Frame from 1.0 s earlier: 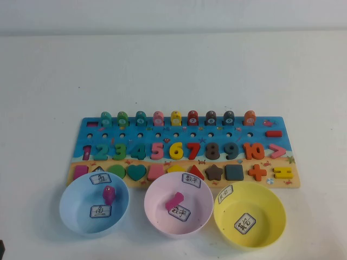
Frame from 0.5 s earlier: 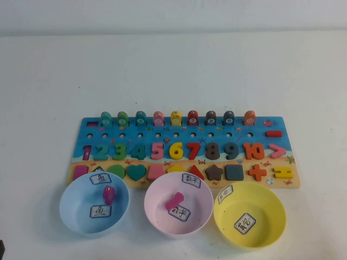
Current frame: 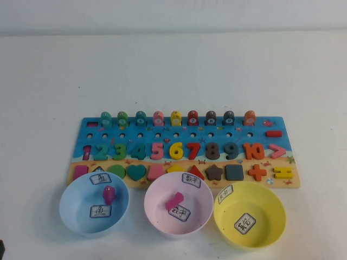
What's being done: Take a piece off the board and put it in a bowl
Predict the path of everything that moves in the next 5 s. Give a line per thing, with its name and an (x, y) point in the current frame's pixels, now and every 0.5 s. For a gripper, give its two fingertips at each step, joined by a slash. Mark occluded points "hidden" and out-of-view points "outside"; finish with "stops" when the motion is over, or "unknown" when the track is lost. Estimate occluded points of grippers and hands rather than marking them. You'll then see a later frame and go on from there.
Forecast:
orange toy fish: (249, 118) (249, 118) (249, 118) (249, 118) (249, 118) (249, 118) (249, 118) (249, 118) (249, 117) (249, 111) (250, 103)
robot's right gripper: outside outside outside (337, 125)/(337, 125) (273, 105)/(273, 105) (249, 122)/(267, 117) (244, 133)/(260, 129) (246, 137)/(257, 135) (246, 137)/(257, 135) (244, 128)/(254, 125) (247, 107)/(258, 104)

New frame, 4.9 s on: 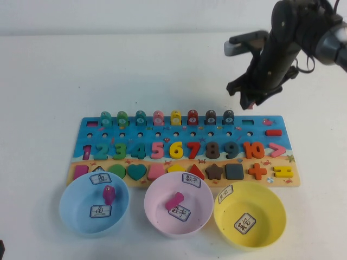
orange toy fish: (250, 103) hidden hidden hidden (102, 217) stops
robot's right gripper: (245, 120)/(256, 118) (208, 104)/(218, 96) (115, 205)/(122, 193) (96, 216)/(102, 202) (92, 212)/(99, 199) (107, 165)/(107, 165) (206, 147)/(206, 147) outside outside outside outside

